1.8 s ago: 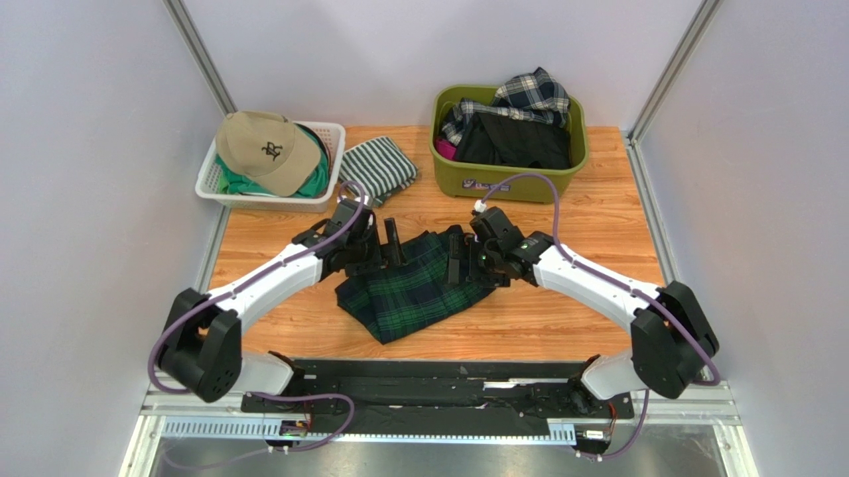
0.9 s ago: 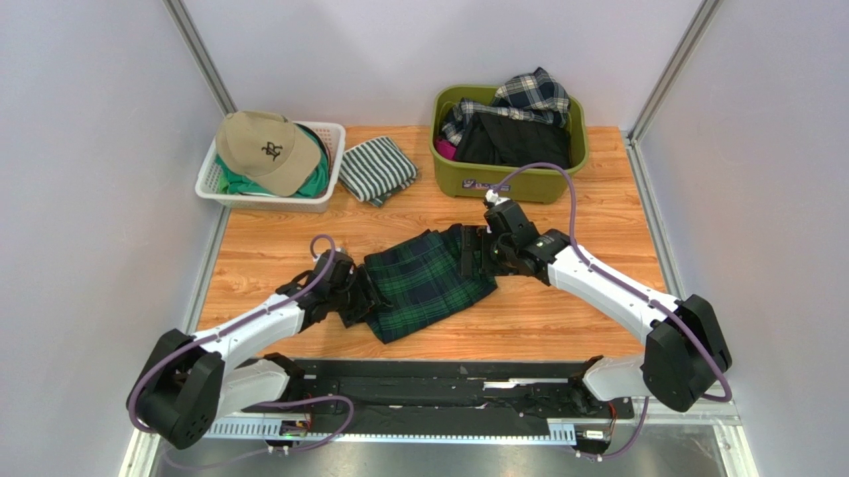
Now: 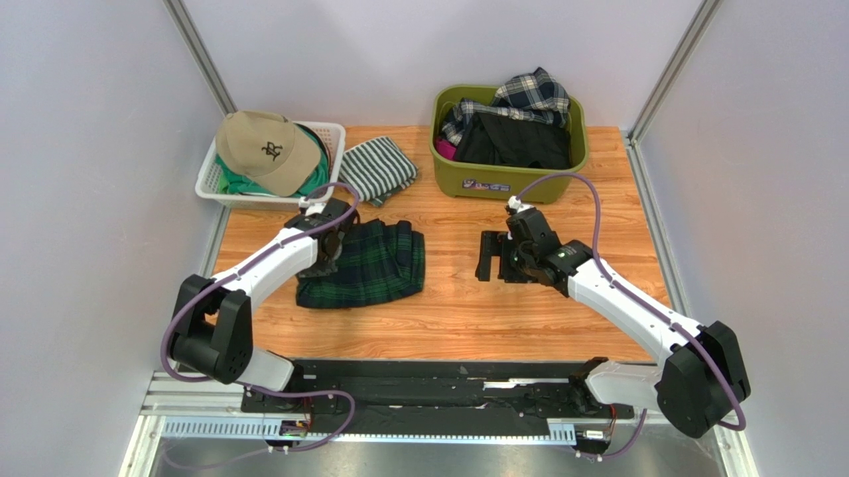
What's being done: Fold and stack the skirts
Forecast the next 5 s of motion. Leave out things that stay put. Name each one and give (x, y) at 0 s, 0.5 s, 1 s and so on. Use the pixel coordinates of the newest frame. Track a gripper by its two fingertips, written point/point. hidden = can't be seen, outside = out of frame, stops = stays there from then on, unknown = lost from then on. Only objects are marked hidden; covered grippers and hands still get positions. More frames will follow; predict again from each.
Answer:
green plaid skirt: (362, 265) (325, 251) (286, 252) (274, 250) stops
left gripper: (324, 270)/(314, 272) (301, 247)/(293, 248) (261, 240)/(249, 241) (247, 236)/(214, 236) (310, 225)/(282, 235) (358, 242)/(333, 254) (362, 250)/(339, 261) (356, 254)/(334, 263) stops
right gripper: (482, 280)/(505, 280) (487, 276)/(511, 277) (493, 270)/(517, 271) (493, 263)/(517, 265) (497, 256)/(522, 260) (502, 225)/(528, 230) (507, 155)/(533, 161) (508, 123)/(532, 128) (498, 145)/(521, 147) (507, 149)/(520, 151) (520, 140)/(528, 141)

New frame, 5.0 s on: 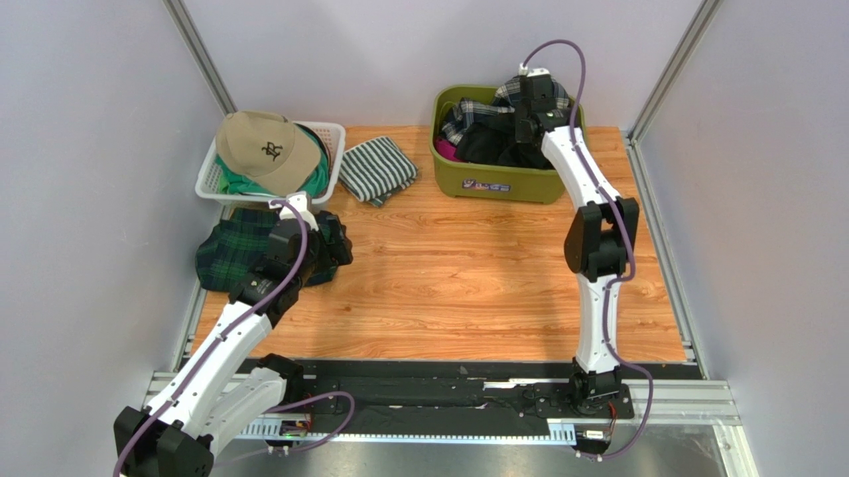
black pleated skirt: (512, 140) (521, 91) (444, 192) (431, 242) (424, 270) (424, 270) (423, 270) (419, 269) (428, 267) (473, 278) (478, 268)
left gripper: (350, 257)/(332, 266) (348, 261)/(328, 269) (342, 264)/(321, 274) (366, 282)/(339, 290) (401, 312)/(374, 313) (433, 330)/(411, 326) (418, 320)/(405, 318) (403, 318)/(395, 317) (376, 281)/(370, 284) (371, 263)/(367, 269) (380, 212)/(375, 219)
right gripper: (520, 139)/(528, 140) (559, 97)/(566, 104) (514, 172)/(521, 179) (523, 226)/(540, 236) (522, 252)/(544, 265) (508, 246)/(531, 263) (509, 255)/(526, 274) (505, 250)/(513, 260) (502, 207)/(508, 215) (545, 209)/(552, 217) (524, 177)/(531, 187)

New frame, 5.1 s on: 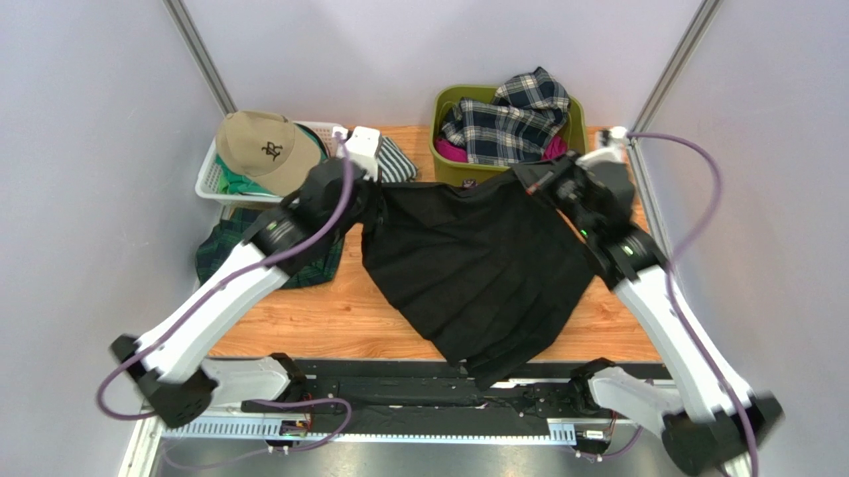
black pleated skirt: (478, 266) (462, 263) (471, 274) (477, 277) (479, 277) (480, 277) (479, 277) (462, 282) (446, 285) stops
left gripper: (382, 203)/(377, 209) (389, 214)/(381, 218) (443, 281)/(435, 282) (485, 313)/(476, 312) (506, 328)/(489, 332) (518, 338)/(492, 354) (516, 334)/(491, 352) (466, 338)/(442, 337) (413, 322)/(390, 319) (385, 311)/(363, 311) (377, 318)/(363, 317)
right gripper: (519, 171)/(525, 182) (511, 183)/(518, 190) (530, 204)/(537, 210) (544, 220)/(551, 225) (549, 225)/(562, 234) (547, 225)/(569, 241) (530, 232)/(550, 249) (516, 262)/(538, 278) (508, 275)/(532, 285) (521, 280)/(545, 293) (521, 284)/(538, 295)

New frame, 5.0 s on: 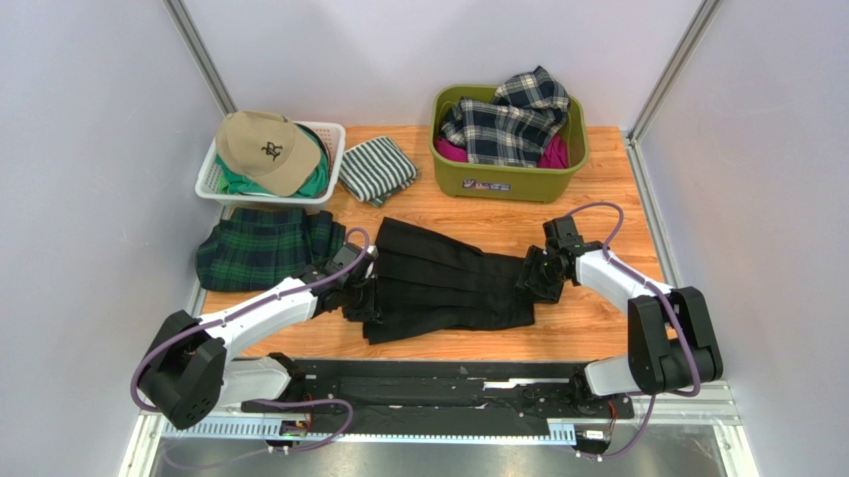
black pleated skirt: (443, 285) (445, 283) (454, 278) (459, 282) (464, 286) (467, 288) stops
left gripper: (377, 319)/(363, 318) (376, 310)/(368, 311) (383, 299)/(375, 300) (402, 267)/(394, 269) (462, 319)/(453, 316) (475, 321)/(466, 317) (477, 317)/(468, 313) (479, 297)/(469, 294) (483, 259)/(474, 256) (481, 269)/(471, 266) (434, 266)/(408, 266)
right gripper: (521, 285)/(537, 295) (533, 287)/(539, 292) (541, 280)/(548, 285) (544, 278)/(551, 283) (545, 272)/(552, 278) (547, 272)/(553, 277) (545, 273)/(552, 278) (545, 273)/(552, 278) (545, 271)/(552, 277) (540, 265)/(547, 270) (545, 261)/(552, 266)

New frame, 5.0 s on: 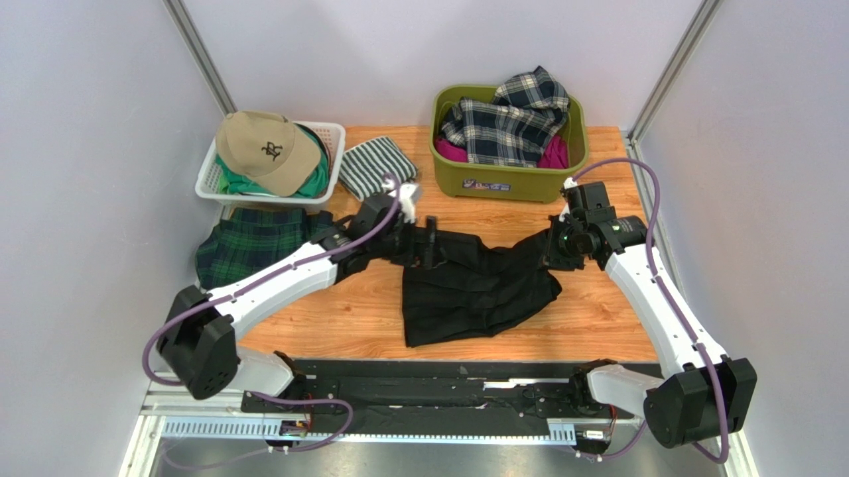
black pleated skirt: (474, 286) (472, 286) (466, 285) (455, 287) (452, 286) (452, 287) (449, 287) (456, 287) (462, 288) stops
left gripper: (435, 264)/(410, 264) (413, 296)/(393, 296) (413, 294)/(404, 295) (415, 294)/(405, 296) (413, 295)/(402, 296) (426, 291)/(400, 291) (443, 311)/(414, 308) (441, 282)/(414, 282) (425, 266)/(397, 268) (411, 291)/(383, 293) (431, 289)/(407, 290)
right gripper: (545, 261)/(552, 266) (537, 259)/(543, 265) (506, 256)/(513, 261) (446, 258)/(455, 262) (429, 261)/(444, 266) (457, 239)/(484, 245) (454, 237)/(481, 250) (475, 280)/(494, 293) (493, 289)/(512, 299) (499, 275)/(523, 281) (503, 279)/(526, 285)

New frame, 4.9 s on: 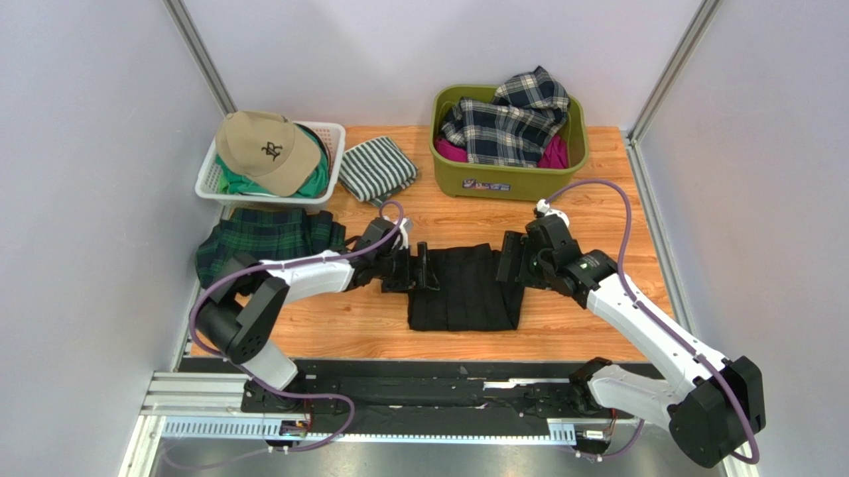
black pleated skirt: (464, 289) (467, 288) (426, 277) (351, 253) (322, 242) (301, 246) (289, 246) (280, 248) (276, 248) stops
left gripper: (431, 289)/(405, 290) (432, 286)/(423, 286) (418, 280)/(409, 281) (386, 270)/(377, 271) (343, 265)/(333, 266) (298, 262)/(289, 263) (277, 246)/(267, 248) (265, 241)/(256, 242) (262, 228)/(225, 228) (266, 209)/(216, 218) (332, 228)/(300, 241)
right gripper: (503, 280)/(525, 285) (509, 277)/(532, 284) (512, 277)/(535, 284) (511, 276)/(536, 283) (513, 274)/(538, 282) (515, 274)/(539, 282) (514, 276)/(540, 283) (514, 280)/(539, 287) (515, 280)/(540, 288) (515, 280)/(540, 288) (520, 270)/(545, 278)

